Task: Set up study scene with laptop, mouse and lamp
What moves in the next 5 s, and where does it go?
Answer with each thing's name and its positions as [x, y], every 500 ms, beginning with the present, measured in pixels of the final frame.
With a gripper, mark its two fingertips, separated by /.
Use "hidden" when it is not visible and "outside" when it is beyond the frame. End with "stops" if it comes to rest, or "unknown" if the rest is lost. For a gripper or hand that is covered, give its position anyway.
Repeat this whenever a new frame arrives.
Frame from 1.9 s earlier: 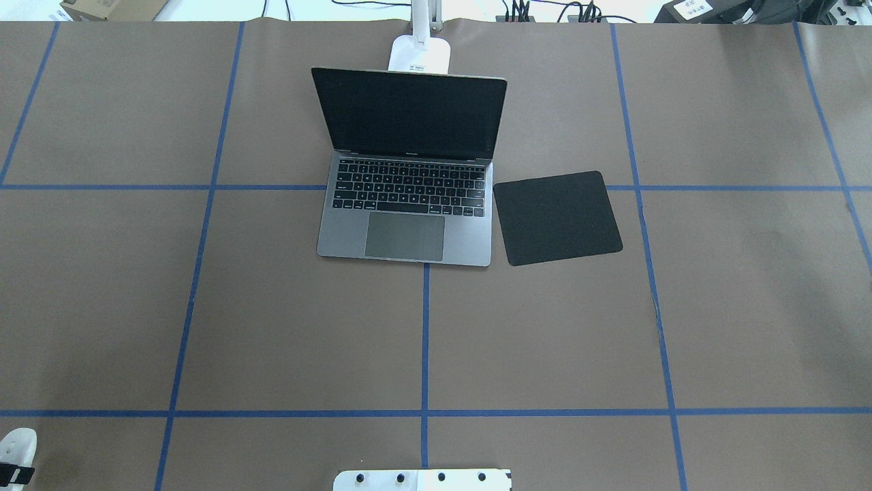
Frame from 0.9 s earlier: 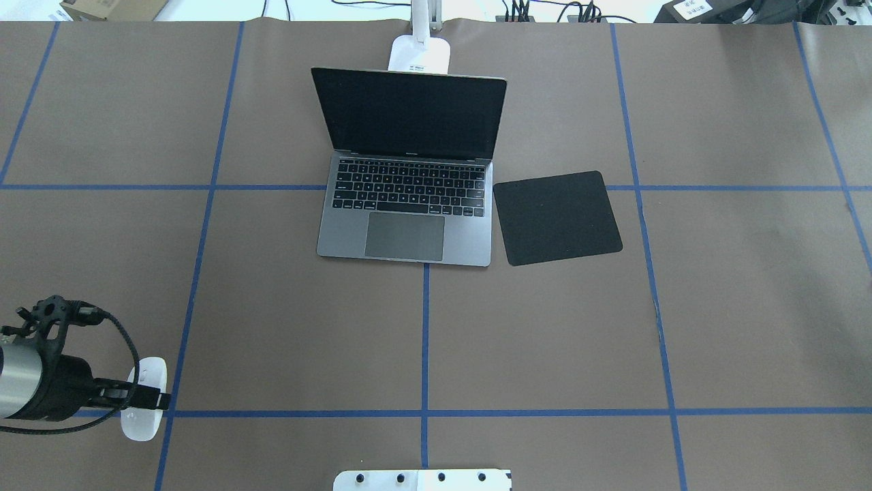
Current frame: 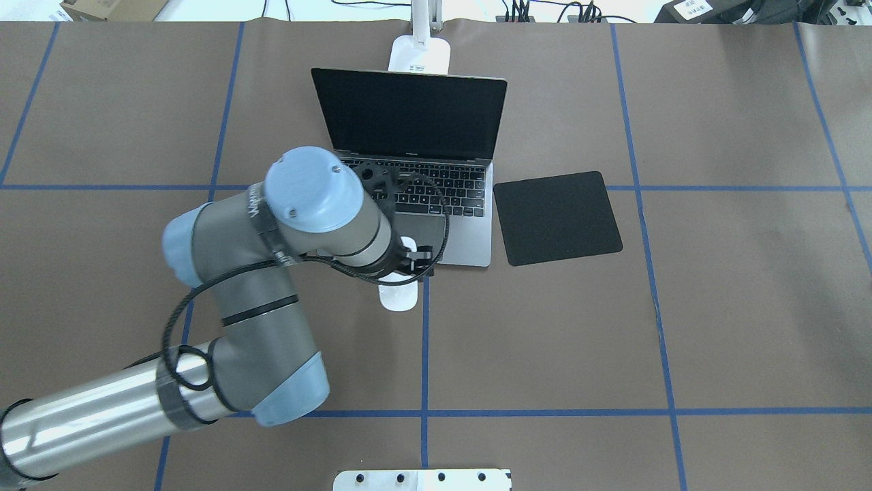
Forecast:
white computer mouse: [398, 274] [486, 235] hidden hidden hidden [556, 224] stops
robot's left gripper: [377, 277]/[415, 278] [482, 230]/[520, 230] [518, 210]/[554, 209] [527, 208]/[562, 206] [533, 222]/[567, 218] [538, 224]/[572, 219] [534, 224]/[571, 217] [539, 210]/[584, 203] [474, 187]/[527, 182] [293, 178]/[345, 183] [53, 179]/[102, 194]

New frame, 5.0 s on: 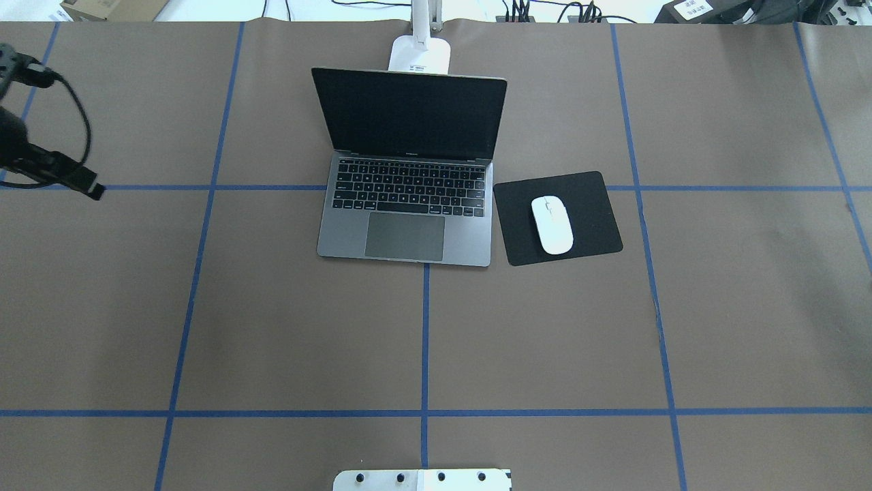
robot's left gripper: [51, 179]/[101, 194] outside outside outside outside outside outside outside outside stops

